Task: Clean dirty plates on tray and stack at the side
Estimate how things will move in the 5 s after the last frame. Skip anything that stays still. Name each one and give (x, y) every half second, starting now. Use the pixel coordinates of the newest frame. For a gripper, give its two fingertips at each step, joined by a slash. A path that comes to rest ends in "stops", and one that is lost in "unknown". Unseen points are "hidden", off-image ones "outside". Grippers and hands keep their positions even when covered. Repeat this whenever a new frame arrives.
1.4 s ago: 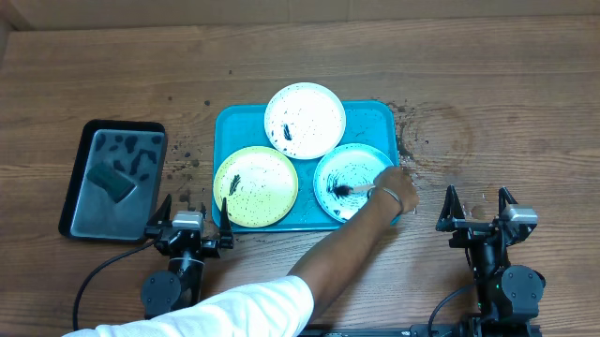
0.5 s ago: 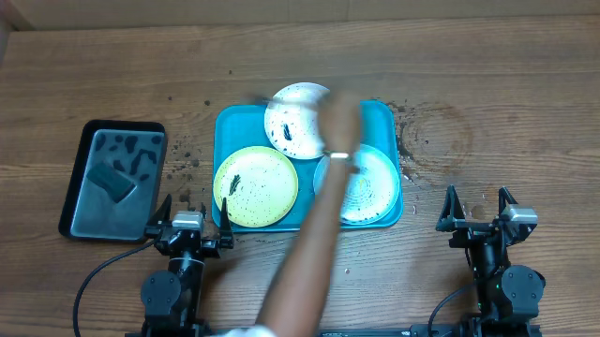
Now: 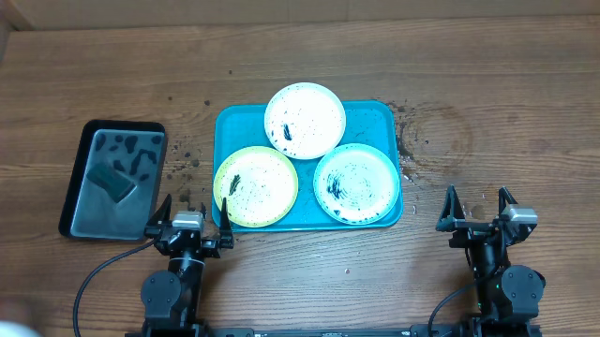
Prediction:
robot's left gripper: (173, 196)/(223, 199) (173, 196)/(223, 199) (173, 196)/(223, 199) (173, 196)/(223, 199) (173, 196)/(223, 199) (173, 196)/(223, 199) (173, 196)/(223, 199) (173, 196)/(223, 199) (173, 196)/(223, 199) (177, 180)/(235, 198) (175, 148)/(233, 171)

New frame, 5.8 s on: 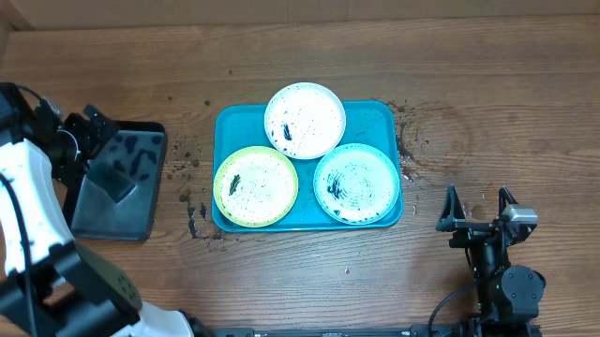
dark green sponge: (111, 182) (112, 183) (112, 183) (113, 184) (113, 185) (113, 185) (115, 183) (117, 178) (107, 173) (108, 169) (110, 162)
robot's left gripper: (93, 168)/(120, 130) (106, 201)/(132, 165) (122, 193)/(125, 189) (97, 194)/(123, 161) (93, 178)/(107, 161) (101, 198)/(127, 164) (124, 185)/(124, 185) (95, 193)/(120, 161) (109, 186)/(109, 186) (95, 154)/(95, 154) (113, 166)/(113, 166)

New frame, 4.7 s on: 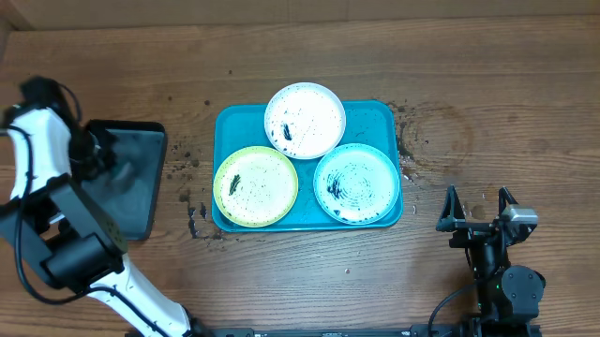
dark green sponge: (115, 168) (106, 158) (104, 151) (100, 142) (101, 140) (108, 149) (122, 153) (153, 149) (199, 151) (238, 168) (255, 182)
robot's left gripper: (116, 167)/(116, 167) (100, 152)/(101, 152) (103, 150)/(103, 150) (123, 166)/(123, 166) (97, 135)/(97, 135) (106, 144)/(106, 144) (121, 144)/(121, 144) (147, 137)/(147, 137) (206, 138)/(206, 138) (249, 165)/(249, 165) (258, 179)/(258, 179)
robot's right gripper: (451, 187)/(500, 189) (451, 187)/(500, 189) (451, 187)/(500, 189) (445, 185)/(497, 176) (450, 160)/(509, 147) (373, 84)/(409, 71) (296, 153)/(319, 151) (287, 165)/(309, 163) (290, 172)/(304, 171) (295, 172)/(298, 171) (295, 172)/(298, 172)

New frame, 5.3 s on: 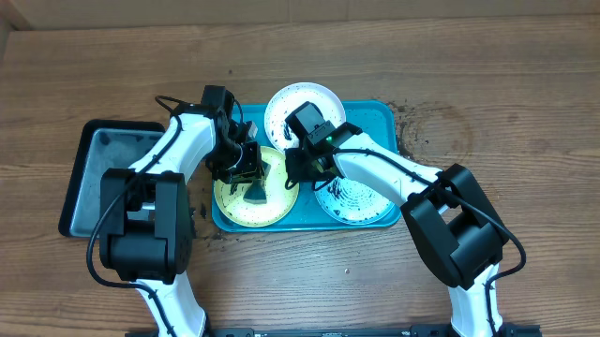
dark green sponge: (257, 187) (256, 185) (254, 187) (252, 188) (253, 182) (254, 179) (241, 187) (225, 165) (190, 136) (126, 153) (115, 166)
yellow plate: (256, 186) (256, 186) (257, 187) (258, 187) (257, 188) (256, 188) (255, 187) (254, 182) (251, 154) (260, 145) (266, 143)
robot's left gripper: (252, 180)/(265, 178) (255, 179)/(262, 178) (253, 177)/(266, 174) (249, 180)/(250, 180) (227, 170)/(228, 170) (260, 181)/(260, 181) (223, 181)/(224, 181) (235, 132)/(235, 132) (196, 113)/(197, 113) (108, 147)/(108, 147) (107, 156)/(107, 156)
robot's right gripper: (292, 173)/(303, 173) (295, 178)/(299, 178) (298, 183)/(299, 183) (298, 183)/(299, 183) (297, 183)/(298, 183) (297, 183)/(298, 183) (296, 182)/(297, 182) (294, 183)/(294, 183) (290, 141)/(290, 141) (303, 132)/(303, 132) (312, 130)/(312, 130)

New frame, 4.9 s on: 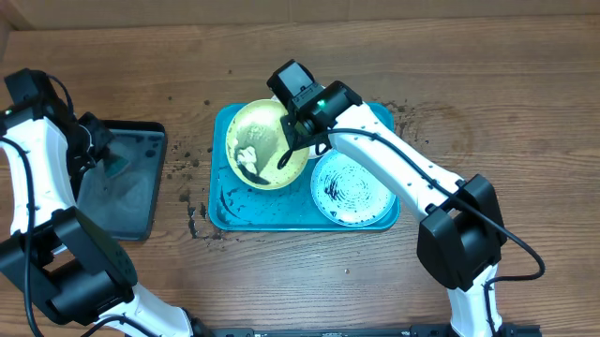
dark green sponge: (114, 164) (119, 175) stops
yellow plate: (267, 144) (262, 140) (257, 133) (256, 131) (257, 133) (254, 135) (379, 81) (463, 117) (450, 137) stops
robot's left gripper: (105, 154)/(105, 154) (110, 164)/(110, 164) (109, 166)/(109, 166) (109, 167)/(109, 167) (110, 168)/(110, 167) (109, 167)/(110, 167) (109, 167)/(110, 167) (110, 166)/(110, 166) stops
robot's right gripper: (308, 131)/(308, 131) (292, 117)/(292, 117) (279, 107)/(279, 107) (275, 113)/(275, 113) (273, 119)/(273, 119) (280, 125)/(280, 125) (448, 84)/(448, 84) (502, 138)/(502, 138) (469, 144)/(481, 152) (382, 95)/(415, 102) (347, 112)/(379, 118)

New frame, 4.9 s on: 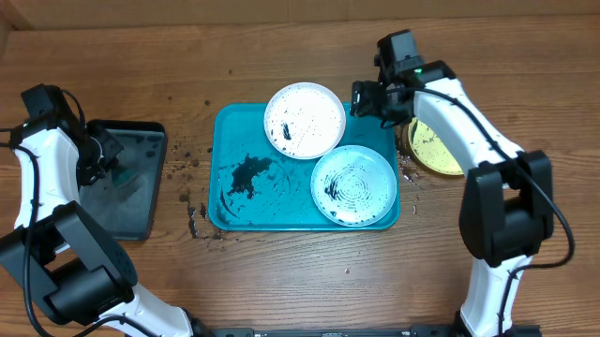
dark green sponge: (123, 174) (123, 174) (123, 174) (123, 174) (134, 167) (148, 159) (181, 153) (213, 147) (234, 143) (244, 148) (262, 157)
white plate: (305, 121) (305, 121) (302, 121) (300, 122) (283, 135) (262, 152) (260, 155) (258, 159) (258, 160) (261, 160) (261, 153)
robot's left gripper: (113, 164)/(113, 164) (114, 164)/(114, 164) (113, 163)/(114, 163) (113, 163)/(114, 163) (114, 163)/(114, 163) (146, 146)/(146, 146) (189, 137)/(189, 137) (216, 135)/(216, 135) (231, 130)/(231, 130) (240, 138)/(241, 138) (262, 147)/(262, 147)
robot's right gripper: (351, 108)/(385, 113) (332, 123)/(354, 127) (326, 122)/(342, 125) (326, 118)/(340, 116) (333, 120)/(333, 120) (299, 147)/(299, 147) (291, 139)/(304, 137) (294, 146)/(299, 144) (297, 155)/(304, 154) (302, 154)/(302, 154) (302, 150)/(302, 150)

